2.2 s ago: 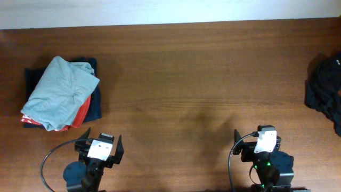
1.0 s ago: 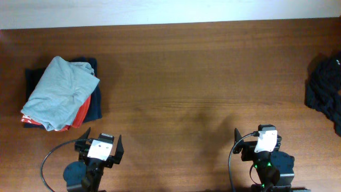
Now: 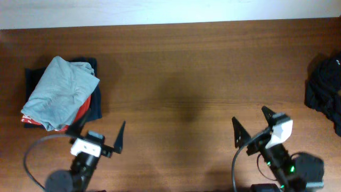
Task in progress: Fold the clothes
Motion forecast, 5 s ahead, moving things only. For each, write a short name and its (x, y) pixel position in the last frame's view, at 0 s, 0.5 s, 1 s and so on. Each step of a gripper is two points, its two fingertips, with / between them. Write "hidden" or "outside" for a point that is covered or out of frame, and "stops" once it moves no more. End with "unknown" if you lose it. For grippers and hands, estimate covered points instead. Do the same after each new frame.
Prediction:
dark T-shirt: (326, 91) (326, 91) (326, 91) (326, 91) (326, 91) (326, 90) (286, 77) (238, 68) (214, 82) (205, 92) (203, 97)
robot's left gripper: (88, 107)/(121, 118) (87, 62)/(116, 73) (100, 73)/(123, 79) (99, 72)/(123, 77) (99, 74)/(123, 79) (98, 74)/(122, 79) (96, 69)/(120, 75) (96, 69)/(120, 75) (104, 69)/(126, 77) (119, 71)/(141, 81) (122, 78)/(146, 89)
robot's right gripper: (235, 116)/(263, 106) (227, 89)/(251, 85) (291, 72)/(312, 92) (316, 86)/(332, 106) (323, 93)/(335, 109) (329, 101)/(333, 107) (325, 75)/(325, 75) (259, 47)/(259, 47) (219, 47)/(220, 46) (237, 48)/(241, 48) (218, 89)/(228, 90)

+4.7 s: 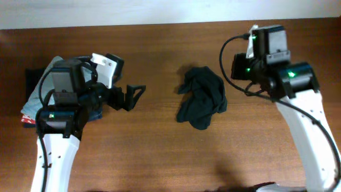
dark T-shirt: (203, 97) (203, 97) (203, 97) (205, 96) (213, 91) (218, 90) (216, 95) (215, 100) stops
robot's right gripper: (236, 65)/(243, 65) (210, 101)/(224, 102) (203, 111)/(217, 112) (209, 110)/(209, 110) (221, 66)/(221, 66) (223, 68)/(223, 68) (222, 81)/(235, 82) (213, 102)/(224, 102) (219, 103)/(231, 105) (223, 107)/(228, 108) (220, 110)/(236, 114)

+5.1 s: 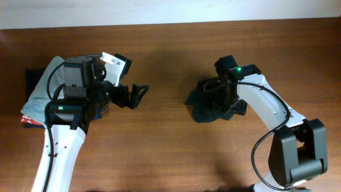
dark T-shirt: (214, 101) (214, 101) (217, 101) (223, 90) (221, 94) (219, 98) (220, 98) (221, 98) (221, 98) (234, 101) (234, 92)
robot's right gripper: (219, 109)/(235, 112) (220, 114)/(225, 116) (230, 99)/(231, 100) (237, 72)/(238, 72) (236, 74)/(236, 74) (230, 68)/(246, 73) (229, 98)/(245, 103) (218, 119)/(234, 122) (223, 119)/(226, 119) (241, 89)/(241, 89) (250, 64)/(250, 65)

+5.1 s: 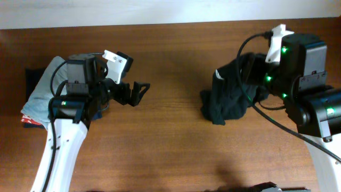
dark T-shirt: (233, 90) (222, 85) (211, 86) (208, 88) (198, 88) (183, 87) (169, 79) (163, 75) (159, 74) (147, 72) (139, 69)
robot's left gripper: (125, 74)/(148, 85) (140, 70)/(160, 87) (167, 72)/(186, 96) (172, 68)/(180, 77) (161, 53)/(161, 54) (155, 41)/(156, 41) (145, 25)/(146, 25) (132, 18)/(133, 18) (125, 18)/(126, 18) (120, 15)/(121, 15) outside
robot's right gripper: (249, 59)/(250, 60) (221, 56)/(222, 56) (206, 56)/(206, 56) (197, 60)/(197, 60) (214, 65)/(216, 65) (204, 79)/(215, 77) (190, 89)/(203, 81) (186, 77)/(203, 68) (199, 71)/(218, 59) (196, 79)/(214, 62) (169, 91)/(184, 77)

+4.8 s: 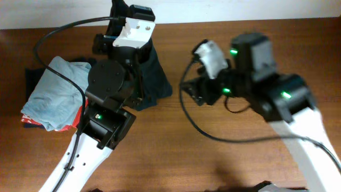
dark T-shirt: (141, 70) (133, 68) (125, 64) (128, 64) (151, 62) (184, 60) (222, 81) (266, 101) (255, 89) (262, 84) (261, 84)
robot's left gripper: (114, 4)/(114, 4) outside outside outside outside (92, 2)/(99, 3) (92, 10)/(110, 12) (117, 27)/(147, 38) (155, 52)/(179, 71) (179, 65)/(198, 88) (189, 82)/(204, 102)
robot's right gripper: (181, 87)/(197, 73) (152, 91)/(166, 75) (134, 95)/(147, 78) (143, 80)/(143, 79) (196, 53)/(196, 53) (274, 38)/(274, 38) (290, 37)/(290, 37) (291, 36)/(292, 36) (297, 25)/(298, 25) (312, 14)/(312, 14) (314, 12)/(314, 12)

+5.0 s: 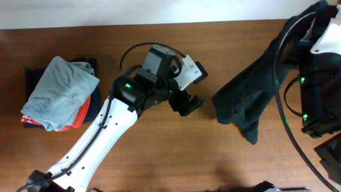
dark T-shirt: (261, 84) (264, 84) (267, 83) (269, 82) (269, 82) (269, 83) (241, 81) (198, 79) (193, 90) (180, 96) (174, 125)
robot's left gripper: (189, 82)/(204, 102) (201, 93)/(210, 115) (222, 106)/(224, 125) (224, 106)/(226, 123) (223, 99)/(226, 115) (223, 106)/(223, 106) (170, 63)/(170, 63) (130, 37)/(130, 37) (121, 47)/(121, 47) (101, 62)/(101, 62) (79, 85)/(79, 85)
robot's right gripper: (314, 12)/(314, 12) (318, 10)/(318, 10) (322, 8)/(322, 8) (320, 8)/(320, 8) (326, 10)/(327, 10) (322, 14)/(322, 14) (330, 24)/(330, 24) (309, 56)/(309, 56) (296, 76)/(297, 76) (293, 81)/(293, 82) (310, 98)/(310, 98)

